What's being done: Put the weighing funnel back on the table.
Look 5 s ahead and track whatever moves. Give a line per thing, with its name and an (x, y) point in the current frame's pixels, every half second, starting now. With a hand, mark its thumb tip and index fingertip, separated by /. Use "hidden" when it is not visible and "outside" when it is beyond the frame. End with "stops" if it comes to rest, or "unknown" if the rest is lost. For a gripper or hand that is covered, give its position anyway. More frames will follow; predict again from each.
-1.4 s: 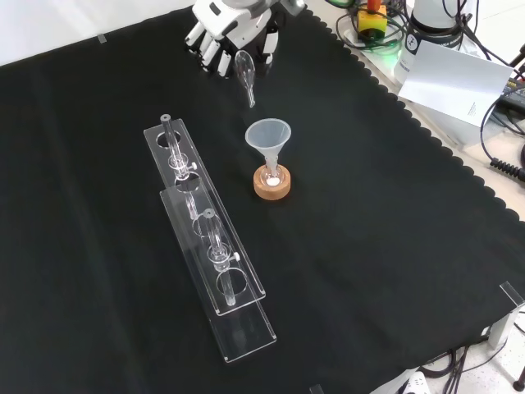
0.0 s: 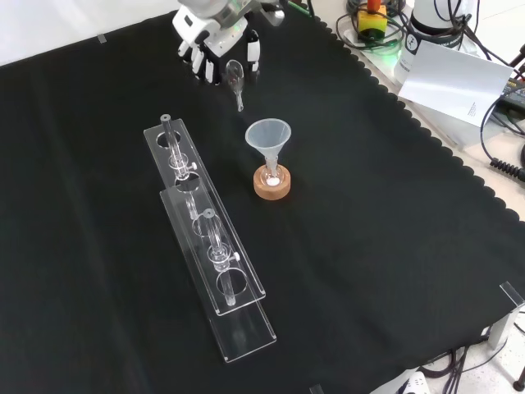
clear glass weighing funnel: (235, 82) (240, 100) (244, 118) (247, 132) (246, 134) (247, 139) (246, 144) (245, 145) (243, 147) stops
white robot hand: (253, 80)/(221, 81) (255, 98)/(224, 101) (258, 116)/(228, 120) (258, 129)/(231, 134) (258, 130)/(230, 136) (258, 135)/(230, 142) (258, 139)/(231, 146) (258, 141)/(231, 147) (257, 142)/(228, 147) (256, 141)/(224, 147) (257, 138)/(221, 145)

